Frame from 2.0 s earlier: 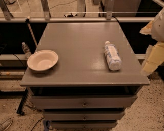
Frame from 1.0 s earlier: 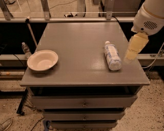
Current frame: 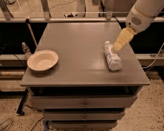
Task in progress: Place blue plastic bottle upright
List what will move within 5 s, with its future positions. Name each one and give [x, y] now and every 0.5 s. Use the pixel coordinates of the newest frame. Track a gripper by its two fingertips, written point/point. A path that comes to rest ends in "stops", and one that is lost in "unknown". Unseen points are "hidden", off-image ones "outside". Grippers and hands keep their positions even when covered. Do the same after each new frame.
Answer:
clear plastic bottle with blue and white label: [113, 56] [113, 56] [113, 56] [113, 56] [113, 56] [112, 57] [111, 57] [111, 57] [113, 54] [115, 50] [117, 47]
robot gripper with yellow fingers: [113, 52]/[129, 32] [106, 49]/[132, 37] [100, 48]/[131, 40] [96, 50]/[127, 43] [94, 52]/[124, 46] [98, 56]/[119, 51] [102, 58]/[116, 53] [102, 58]/[115, 53] [104, 55]/[115, 50] [106, 51]/[114, 45] [108, 49]/[114, 41]

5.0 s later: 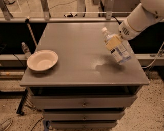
clear plastic bottle with blue and white label: [117, 47] [118, 44] [118, 44] [118, 43] [117, 40] [116, 40] [116, 39] [114, 42] stops
robot gripper with yellow fingers: [108, 49]/[114, 41] [109, 46]/[114, 39] [109, 46]/[114, 38] [109, 44]/[113, 37] [109, 43]/[112, 35] [109, 42]/[112, 35] [109, 42]/[112, 35] [109, 46]/[111, 37] stops

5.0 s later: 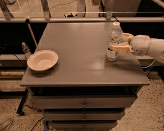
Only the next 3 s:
robot gripper with yellow fingers: [109, 47]/[112, 38] [109, 47]/[112, 38] [109, 47]/[112, 38] [109, 48]/[112, 37] [109, 52]/[114, 33] [110, 56]/[115, 30] [110, 57]/[116, 28]

